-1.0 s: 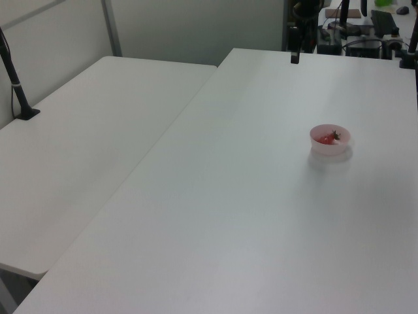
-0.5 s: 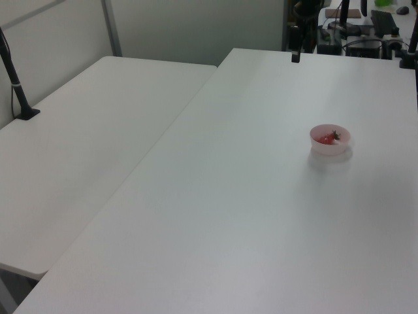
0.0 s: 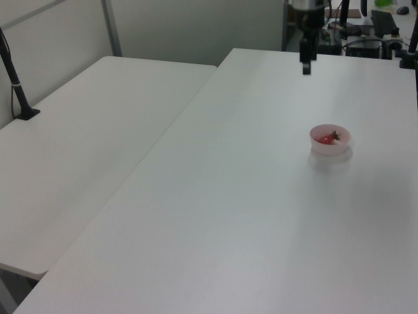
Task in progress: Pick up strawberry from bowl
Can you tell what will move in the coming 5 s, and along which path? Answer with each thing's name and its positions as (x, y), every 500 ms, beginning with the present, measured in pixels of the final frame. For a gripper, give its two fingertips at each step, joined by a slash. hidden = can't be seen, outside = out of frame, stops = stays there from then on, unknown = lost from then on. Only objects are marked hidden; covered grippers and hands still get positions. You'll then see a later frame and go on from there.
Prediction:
red strawberry: (328, 139) (328, 139) (329, 139) (330, 139) (334, 143) (334, 143) (335, 144) (336, 145) (336, 142) (334, 134) (331, 99)
gripper: (313, 61)/(307, 74) (327, 110)/(331, 122) (321, 122)/(331, 132) (321, 127)/(332, 138) (321, 112)/(334, 122) (326, 122)/(334, 133) (330, 130)/(338, 141) (334, 139)/(342, 150) (336, 141)/(342, 148) (336, 136)/(341, 142) (333, 93)/(338, 98)

